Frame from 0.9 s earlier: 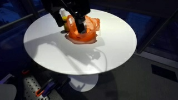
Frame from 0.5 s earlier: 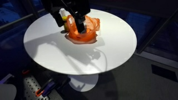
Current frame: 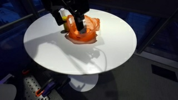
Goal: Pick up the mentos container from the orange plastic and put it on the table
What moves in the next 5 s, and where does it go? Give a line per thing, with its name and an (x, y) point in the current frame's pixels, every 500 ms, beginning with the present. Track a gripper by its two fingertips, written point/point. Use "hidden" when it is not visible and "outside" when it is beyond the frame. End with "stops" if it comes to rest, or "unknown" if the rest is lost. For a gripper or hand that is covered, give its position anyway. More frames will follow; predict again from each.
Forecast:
white mentos container: (82, 29) (82, 29) (82, 29) (82, 29) (82, 29) (82, 26) (81, 24) (77, 17) (67, 7) (57, 2) (53, 3)
black robot gripper: (61, 25)/(81, 30) (63, 13)/(82, 14) (72, 12)/(86, 15) (77, 15)/(89, 18) (79, 19)/(90, 23) (79, 19)/(88, 22) (78, 17)/(86, 20) (78, 16)/(85, 18) outside outside outside

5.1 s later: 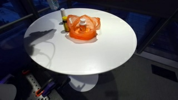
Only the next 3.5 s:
white mentos container: (53, 3) (52, 8) (54, 14) (55, 20) stops
black robot gripper: outside (48, 2)/(56, 4) (50, 8)/(58, 10) (52, 15)/(59, 17) (50, 14)/(60, 16) outside outside outside

